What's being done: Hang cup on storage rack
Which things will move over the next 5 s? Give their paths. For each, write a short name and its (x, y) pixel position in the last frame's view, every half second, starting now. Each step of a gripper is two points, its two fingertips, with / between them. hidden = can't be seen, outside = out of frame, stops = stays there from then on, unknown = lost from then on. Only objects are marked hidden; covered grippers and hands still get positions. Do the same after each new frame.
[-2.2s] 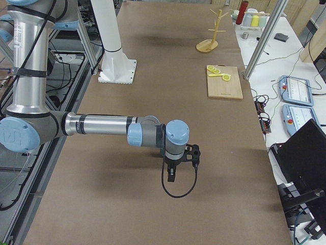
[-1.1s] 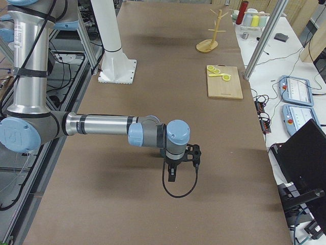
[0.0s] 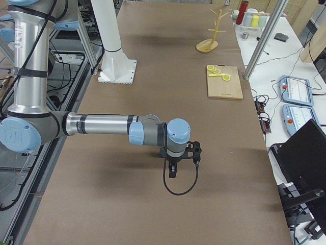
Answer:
dark blue cup with yellow interior: (165, 149) (165, 149) (165, 149) (165, 149) (165, 149) (165, 149) (166, 146) (171, 138) (173, 110) (173, 83) (172, 71)
robot's right gripper: (172, 156)/(172, 174) (173, 151)/(173, 168) (172, 147)/(174, 163) (166, 145)/(170, 160) (164, 145)/(168, 158) (165, 147)/(168, 159) (167, 152)/(167, 152) (175, 141)/(175, 141) (180, 107)/(180, 108) (174, 79)/(174, 80) (172, 70)/(172, 71)

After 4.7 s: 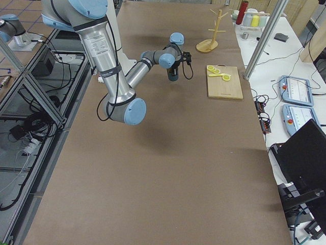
robot's left gripper: outside/(180, 1) outside/(180, 1) (182, 0)/(180, 2) (186, 5)/(182, 5) (189, 14)/(183, 14) (190, 28)/(182, 28) (183, 42)/(176, 42) (179, 50)/(171, 51) (174, 57)/(167, 58) (174, 60)/(167, 61) (173, 62)/(167, 63)
robot's right gripper: (172, 74)/(172, 75) (172, 70)/(172, 70) (171, 68)/(172, 71) (176, 61)/(177, 71) (184, 72)/(187, 82) (191, 94)/(193, 106) (199, 124)/(202, 138) (203, 145)/(205, 162) (203, 148)/(205, 165) stops

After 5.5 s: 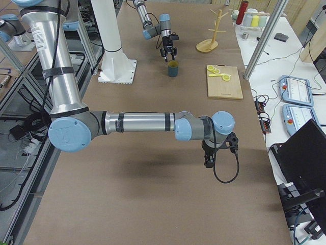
dark blue cup with yellow interior: (173, 69) (173, 69) (173, 69) (173, 68) (181, 61) (191, 50) (200, 42) (206, 36) (212, 32) (217, 29) (221, 26)
robot's left gripper: (174, 63)/(167, 64) (172, 65)/(166, 65) (171, 65)/(167, 65) (170, 65)/(168, 65) (173, 60)/(171, 60) (185, 50)/(183, 50) (194, 39)/(193, 39) (200, 33)/(199, 32) (206, 31)/(207, 29) (212, 27)/(213, 25) (215, 23)/(217, 21)
robot's right gripper: (204, 147)/(206, 164) (204, 147)/(206, 164) (204, 147)/(206, 164) (204, 147)/(206, 164) (204, 146)/(206, 164) (204, 146)/(207, 163) (205, 145)/(209, 162) (203, 145)/(206, 162) (203, 143)/(206, 160) (203, 141)/(207, 158) (203, 138)/(207, 155)

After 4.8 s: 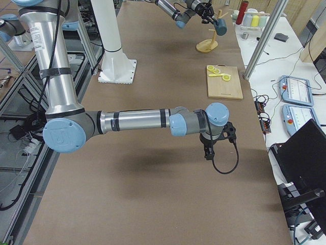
robot's left gripper: (214, 25)/(216, 22) (216, 22)/(218, 19) (216, 21)/(217, 19) (213, 21)/(214, 19) (212, 20)/(213, 18) (212, 20)/(213, 17) (211, 20)/(212, 18) (210, 22)/(213, 15) (205, 23)/(210, 11) (201, 22)/(204, 12) (206, 12)/(206, 5)
robot's right gripper: (203, 139)/(207, 156) (203, 138)/(207, 155) (204, 137)/(207, 154) (204, 136)/(207, 153) (203, 135)/(206, 152) stops

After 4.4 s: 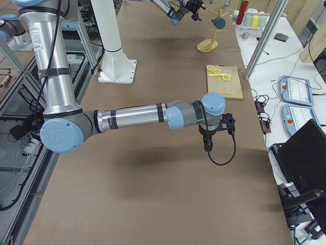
robot's left gripper: (201, 22)/(205, 12) (204, 15)/(205, 7) outside outside outside outside/(202, 0) outside/(194, 0) outside/(184, 2) (180, 0)/(179, 4) stops
robot's right gripper: (204, 132)/(206, 148) (204, 132)/(207, 149) (204, 134)/(207, 151) (203, 135)/(206, 152) (203, 135)/(206, 152) (202, 136)/(205, 152) (197, 143)/(199, 160) (190, 153)/(191, 171) (183, 159)/(184, 177) (180, 165)/(181, 184) (178, 165)/(179, 183)

